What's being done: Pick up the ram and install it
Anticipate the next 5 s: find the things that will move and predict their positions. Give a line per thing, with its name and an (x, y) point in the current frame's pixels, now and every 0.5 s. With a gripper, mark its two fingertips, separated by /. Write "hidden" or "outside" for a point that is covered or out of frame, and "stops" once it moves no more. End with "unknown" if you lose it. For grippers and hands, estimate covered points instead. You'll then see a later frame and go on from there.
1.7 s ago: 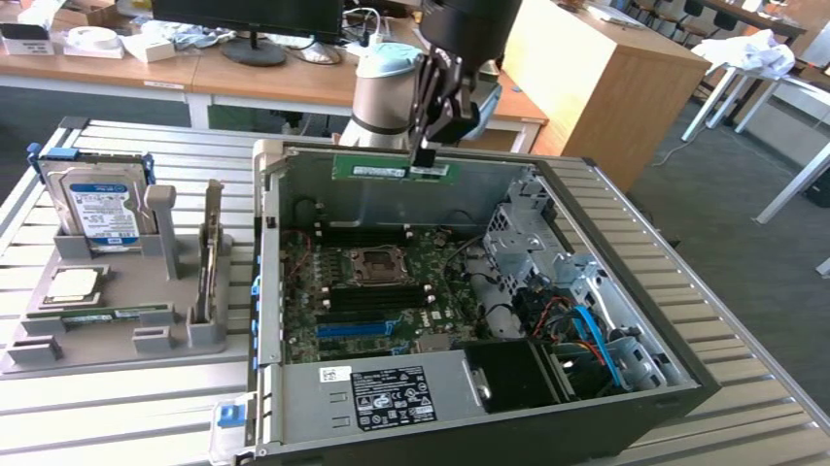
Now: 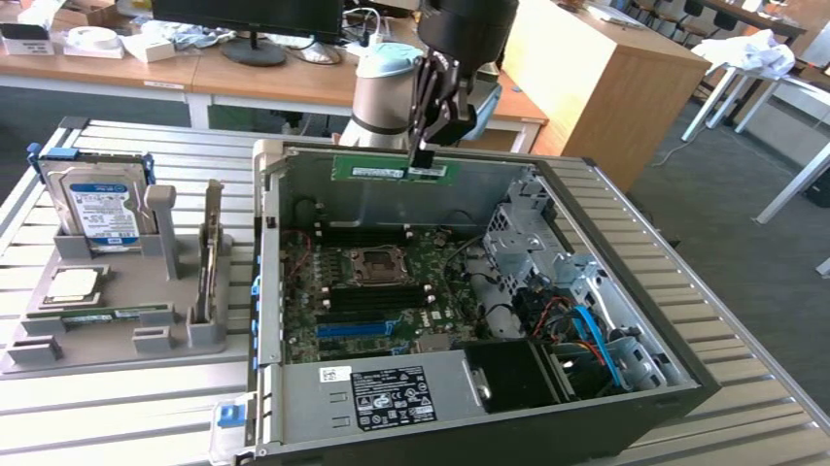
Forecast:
green RAM stick: (393, 170) (393, 172) (393, 174) (393, 176) (393, 180) (392, 185) (391, 189) (390, 193) (389, 195) stops
black robot gripper: (421, 168)/(420, 163) (421, 170)/(420, 165) (421, 173)/(420, 167) (421, 175)/(420, 170) (420, 179)/(419, 174) (419, 184)/(418, 179) (417, 188)/(416, 183) (416, 191)/(415, 186) (415, 194)/(414, 189) stops

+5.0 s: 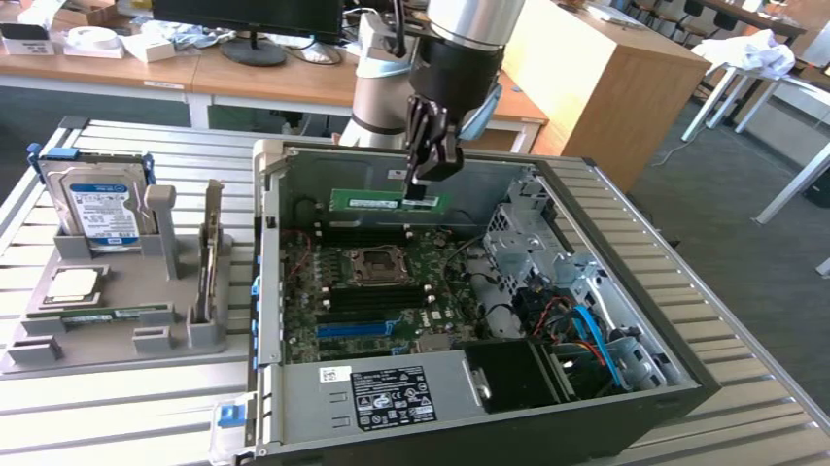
green RAM stick: (388, 201) (387, 203) (386, 206) (386, 207) (386, 209) (385, 211) (388, 211) (392, 212) (396, 212) stops
black robot gripper: (414, 199)/(412, 194) (413, 202)/(412, 197) (412, 205)/(411, 199) (412, 206)/(411, 201) (412, 208)/(410, 203) (411, 209)/(410, 204) (414, 210)/(413, 205) (418, 210)/(417, 205) (422, 211)/(420, 205) stops

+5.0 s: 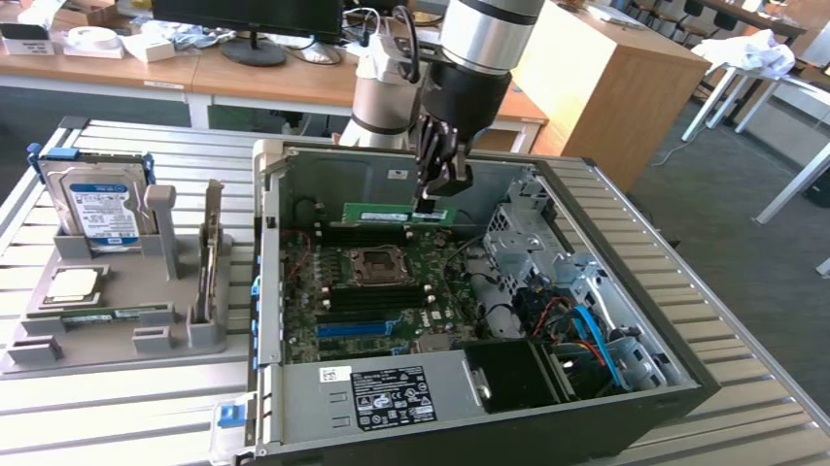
green RAM stick: (399, 215) (399, 218) (398, 221) (397, 224) (396, 226) (396, 228) (395, 231) (394, 234) (394, 237) stops
black robot gripper: (424, 214)/(423, 208) (423, 216)/(422, 211) (422, 219)/(421, 214) (421, 223)/(420, 217) (420, 224)/(419, 219) (420, 227)/(418, 222) (419, 230)/(417, 225) (418, 233)/(416, 228) (418, 236)/(416, 230) stops

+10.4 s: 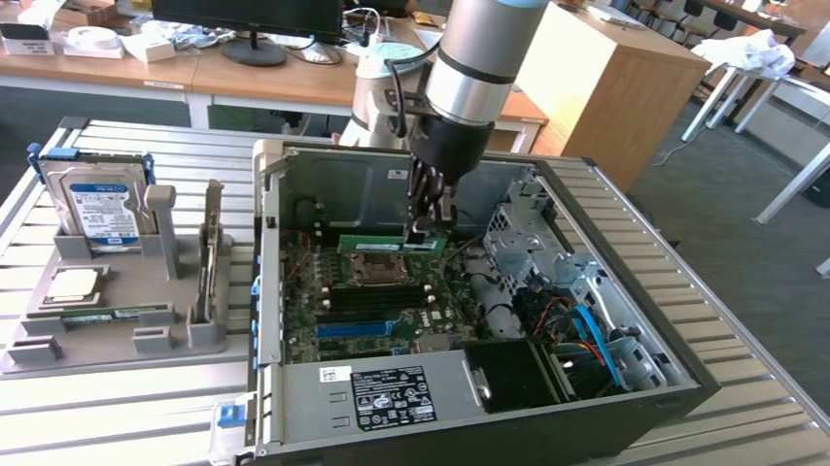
green RAM stick: (392, 245) (391, 249) (390, 253) (389, 256) (388, 260) (388, 263) (387, 265) (386, 268) stops
black robot gripper: (415, 243)/(414, 238) (413, 248)/(412, 242) (412, 251)/(411, 246) (411, 255)/(410, 250) (410, 258)/(409, 253) (409, 261)/(408, 256) (408, 264)/(407, 259) (407, 267)/(406, 261) stops

